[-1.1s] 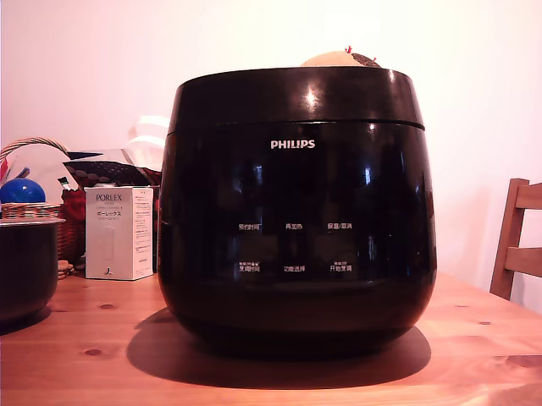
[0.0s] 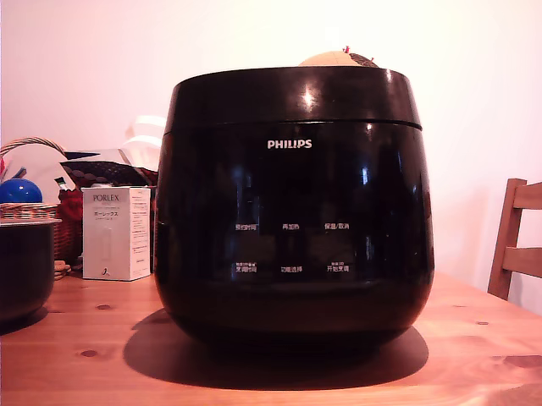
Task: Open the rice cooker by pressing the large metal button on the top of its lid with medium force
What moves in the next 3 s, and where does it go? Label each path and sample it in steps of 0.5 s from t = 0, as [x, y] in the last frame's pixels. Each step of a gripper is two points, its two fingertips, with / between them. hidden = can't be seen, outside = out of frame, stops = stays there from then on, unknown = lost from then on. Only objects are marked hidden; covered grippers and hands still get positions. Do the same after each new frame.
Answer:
black rice cooker lid: [294, 100] [294, 100] [294, 100] [294, 100] [294, 100] [294, 93] [293, 82]
black robot gripper: outside outside outside [300, 64]/[298, 66] [301, 69]/[298, 71] [295, 58]/[293, 59] [289, 37]/[286, 39]

